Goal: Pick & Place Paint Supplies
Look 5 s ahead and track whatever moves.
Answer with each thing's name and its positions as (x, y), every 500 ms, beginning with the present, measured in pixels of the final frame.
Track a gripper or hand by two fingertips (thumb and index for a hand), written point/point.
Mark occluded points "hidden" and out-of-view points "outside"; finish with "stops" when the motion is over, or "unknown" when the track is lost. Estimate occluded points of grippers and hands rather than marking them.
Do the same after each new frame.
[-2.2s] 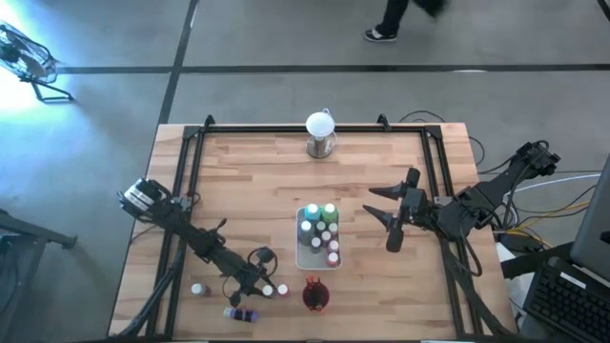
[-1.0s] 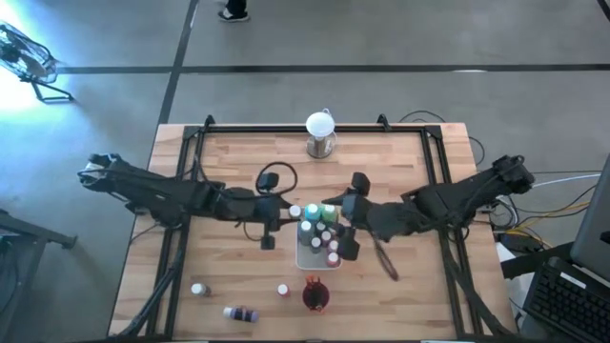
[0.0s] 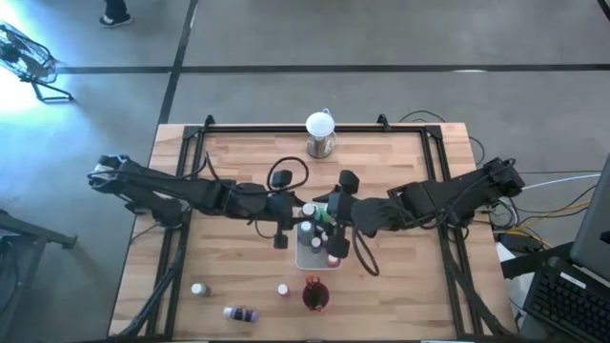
red paint bottle with white cap: (309, 212) (311, 211) (311, 211) (310, 212) (310, 212) (309, 212) (311, 211) (318, 225) (322, 253) stops
robot's left gripper: (314, 207)/(314, 216) (316, 206)/(316, 215) (317, 208)/(317, 217) (315, 209)/(315, 217) (313, 209)/(313, 218) (314, 208)/(313, 216) (313, 204)/(312, 219) (288, 186)/(290, 206) (277, 182)/(281, 201) stops
robot's right gripper: (310, 219)/(314, 201) (307, 216)/(311, 200) (306, 215)/(308, 203) (307, 218)/(309, 206) (307, 219)/(310, 203) (307, 213)/(309, 204) (309, 214)/(310, 206) (315, 226)/(317, 218) (319, 255)/(321, 247) stops

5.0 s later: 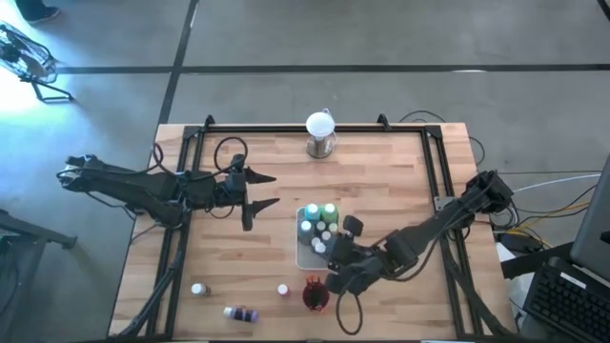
robot's left gripper: (276, 179)/(279, 198) (276, 179)/(279, 198) (276, 177)/(279, 196) (275, 177)/(279, 196) (275, 177)/(279, 196) (275, 177)/(279, 196) (275, 177)/(279, 196) (273, 184)/(274, 203) (253, 201)/(252, 218) (255, 236)/(253, 254) (262, 268)/(255, 286)
robot's right gripper: (318, 251)/(321, 244) (319, 254)/(321, 247) (320, 255)/(323, 249) (322, 256)/(324, 249) (323, 257)/(326, 249) (324, 257)/(327, 249) (324, 258)/(328, 246) (344, 254)/(346, 246) (356, 243)/(356, 241) (360, 239)/(361, 237) (360, 239)/(362, 235)

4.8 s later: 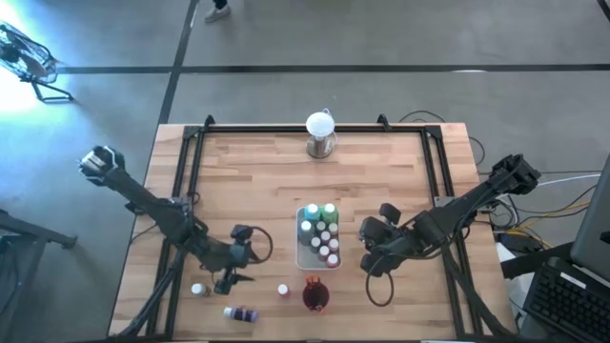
magenta paint bottle with white cap: (284, 291) (284, 291) (284, 291) (284, 291) (284, 291) (285, 292) (283, 290) (274, 279) (267, 264) (268, 256) (275, 245)
hand on the left: outside outside outside outside outside (177, 8)/(177, 12) (207, 28)/(206, 33) (217, 53)/(217, 59) (225, 62)/(225, 68) (222, 67)/(222, 72) (182, 76)/(183, 82)
hand on the right: outside outside outside outside outside outside (213, 21)/(216, 26) (223, 48)/(226, 53) (232, 60)/(236, 64) (230, 67)/(233, 71) (190, 79)/(192, 85)
robot's left gripper: (260, 260)/(254, 278) (268, 277)/(259, 294) (271, 283)/(262, 299) (276, 287)/(266, 302) (285, 286)/(276, 302) (294, 285)/(286, 301) (288, 290)/(285, 297) (278, 277)/(275, 284) (273, 262)/(270, 270) (272, 259)/(270, 266) (281, 247)/(280, 255)
robot's right gripper: (360, 239)/(362, 236) (359, 239)/(361, 233) (358, 238)/(361, 230) (358, 238)/(362, 229) (358, 238)/(362, 230) (358, 240)/(362, 229) (359, 238)/(362, 229) (358, 237)/(361, 231) (335, 249)/(336, 244) (325, 249)/(327, 242) (309, 248)/(310, 237)

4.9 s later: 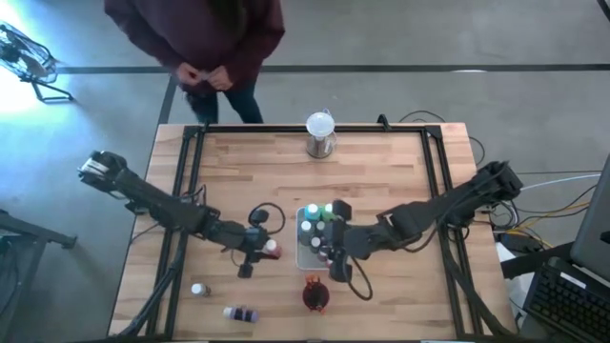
magenta paint bottle with white cap: (274, 249) (281, 234) (287, 231) (292, 233) (294, 232) (299, 236) (305, 243) (312, 250) (318, 252) stops
hand on the left: (200, 72)/(200, 78) (114, 95)/(116, 102) (66, 111)/(67, 118) outside outside outside outside outside outside outside outside
hand on the right: (208, 75)/(210, 81) (121, 99)/(124, 106) (44, 152)/(46, 159) (2, 205)/(3, 214) outside outside outside outside outside outside outside
robot's left gripper: (279, 250)/(278, 257) (288, 233)/(287, 241) (292, 230)/(291, 238) (299, 230)/(298, 238) (299, 228)/(298, 236) (293, 220)/(291, 239) (277, 200)/(278, 221) (269, 191)/(272, 212) stops
robot's right gripper: (313, 247)/(314, 237) (295, 244)/(296, 231) (289, 238)/(291, 222) (290, 238)/(292, 223) (291, 234)/(292, 226) (295, 235)/(296, 227) (302, 248)/(304, 239) (308, 254)/(310, 246) (315, 253)/(317, 245) (315, 258)/(316, 250) (316, 257)/(317, 250)

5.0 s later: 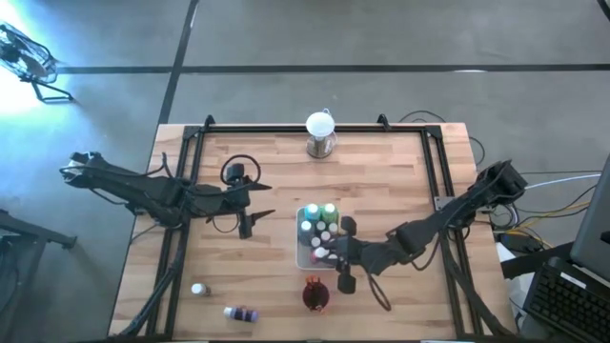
robot's left gripper: (271, 187)/(275, 209) (271, 187)/(275, 209) (271, 187)/(275, 209) (271, 187)/(275, 209) (271, 187)/(275, 209) (271, 187)/(275, 209) (271, 187)/(275, 209) (272, 190)/(275, 212) (251, 203)/(253, 224) (210, 225)/(215, 243) (176, 250)/(184, 267)
robot's right gripper: (316, 257)/(317, 250) (315, 256)/(316, 249) (312, 259)/(313, 251) (314, 259)/(314, 251) (316, 259)/(317, 252) (317, 260)/(318, 252) (319, 260)/(320, 252) (320, 261)/(321, 250) (320, 261)/(321, 249) (329, 254)/(331, 244) (329, 254)/(331, 241)

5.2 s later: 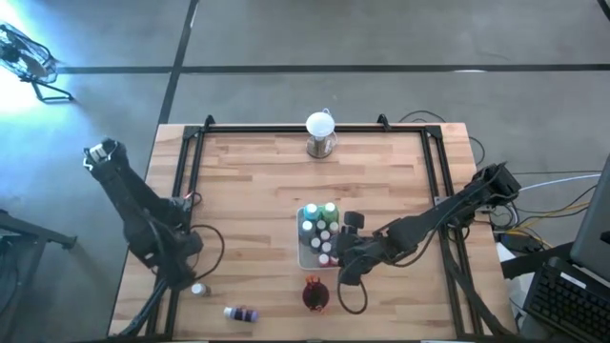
gray paint bottle with white cap: (200, 290) (200, 290) (200, 290) (200, 290) (201, 290) (203, 291) (205, 291) (206, 289) (215, 281) (229, 271) (238, 271)
robot's left gripper: (174, 255)/(182, 273) (173, 269)/(180, 287) (184, 283)/(188, 300) (195, 282)/(196, 300) (200, 282)/(200, 300) (208, 282)/(208, 301) (217, 281)/(216, 298) (215, 284)/(214, 300) (222, 283)/(222, 292) (239, 264)/(239, 274) (260, 269)/(255, 279)
robot's right gripper: (329, 253)/(330, 241) (329, 252)/(331, 239) (328, 250)/(331, 237) (328, 247)/(330, 233) (329, 238)/(333, 224) (330, 229)/(334, 216) (330, 228)/(334, 215) (330, 228)/(334, 214) (326, 228)/(330, 216) (299, 256)/(298, 242) (292, 271)/(289, 256)

